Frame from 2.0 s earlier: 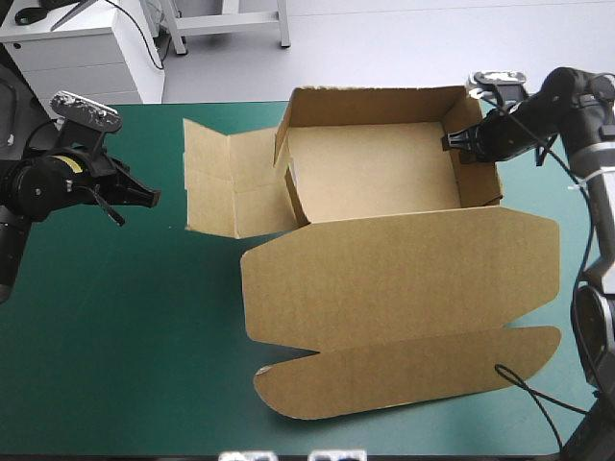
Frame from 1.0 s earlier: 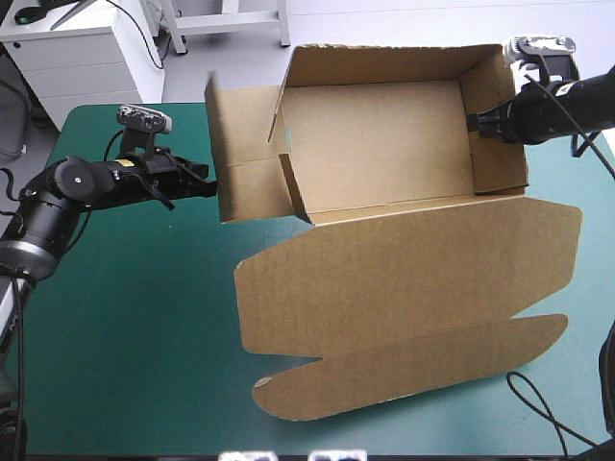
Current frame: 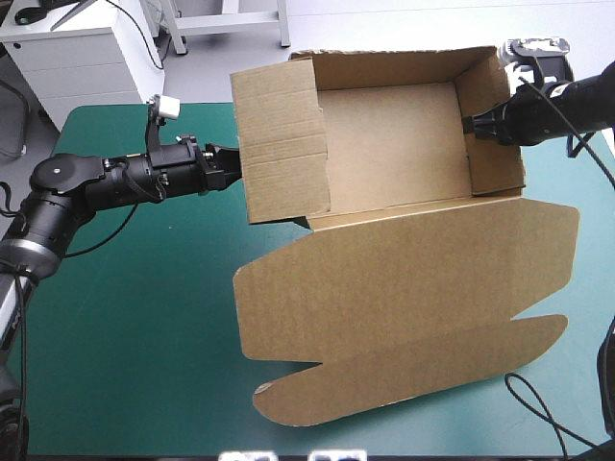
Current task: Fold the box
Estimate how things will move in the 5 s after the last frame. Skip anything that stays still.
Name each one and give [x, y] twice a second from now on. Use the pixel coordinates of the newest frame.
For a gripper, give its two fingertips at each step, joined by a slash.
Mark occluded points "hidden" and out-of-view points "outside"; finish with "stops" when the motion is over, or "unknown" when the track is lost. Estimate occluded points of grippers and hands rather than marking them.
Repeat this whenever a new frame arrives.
brown cardboard box: [398, 230] [392, 243] [381, 235] [366, 226] [350, 221] [338, 217] [338, 237] [337, 289] [341, 305] [344, 306] [346, 306]
left gripper: [263, 167]/[262, 161] [275, 162]/[274, 152] [275, 164]/[274, 154] [277, 156]/[277, 148] [268, 151]/[266, 146] [256, 152]/[250, 149] [252, 162]/[241, 161] [258, 199]/[247, 198] [268, 217]/[257, 214] [271, 220]/[248, 211] [243, 247]/[217, 235]
right gripper: [475, 134]/[482, 134] [456, 141]/[464, 140] [447, 139]/[454, 138] [436, 137]/[444, 136] [424, 134]/[432, 133] [415, 132]/[422, 131] [416, 146]/[424, 145] [404, 190]/[411, 189] [397, 209]/[407, 207] [384, 213]/[418, 207] [385, 205]/[427, 198]

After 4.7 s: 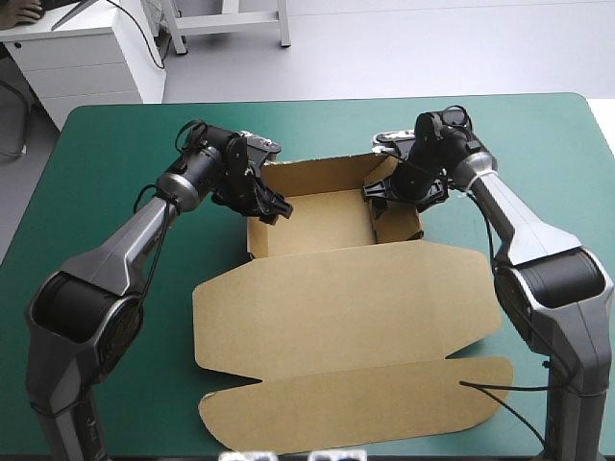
brown cardboard box: [346, 306] [346, 306] [346, 306] [346, 306] [346, 306] [346, 306] [346, 306] [364, 302] [412, 263] [487, 235] [523, 242]
left gripper: [271, 220]/[240, 207] [223, 266]/[200, 255] [175, 312]/[161, 303] [127, 357]/[121, 351] [137, 388]/[131, 381] [143, 406]/[137, 400] [143, 406]/[137, 400] [143, 406]/[137, 400] [143, 406]/[137, 400] [144, 404]/[138, 397] [141, 401]/[136, 394]
right gripper: [378, 213]/[427, 205] [390, 200]/[427, 193] [401, 186]/[427, 182] [413, 173]/[427, 171] [399, 180]/[415, 178] [387, 198]/[401, 195] [387, 213]/[414, 207] [399, 200]/[414, 196] [461, 167]/[469, 165] [559, 154]/[568, 154] [601, 172]/[613, 176]

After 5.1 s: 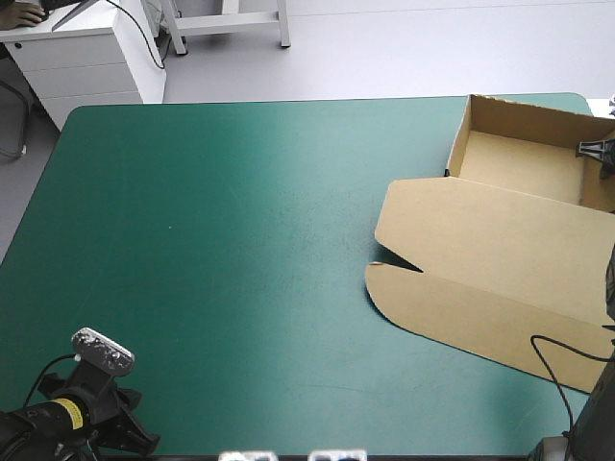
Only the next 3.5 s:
left gripper: [140, 401]/[135, 394] [139, 395]/[134, 389] [142, 392]/[136, 385] [145, 383]/[139, 376] [147, 375]/[141, 368] [148, 371]/[142, 364] [149, 367]/[143, 360] [150, 365]/[144, 358]
right gripper: [602, 177]/[613, 182] [613, 113]/[613, 121] [613, 76]/[613, 82] [512, 96]/[533, 96] [498, 164]/[517, 162] [503, 236]/[521, 234] [509, 307]/[525, 305] [512, 348]/[528, 346]

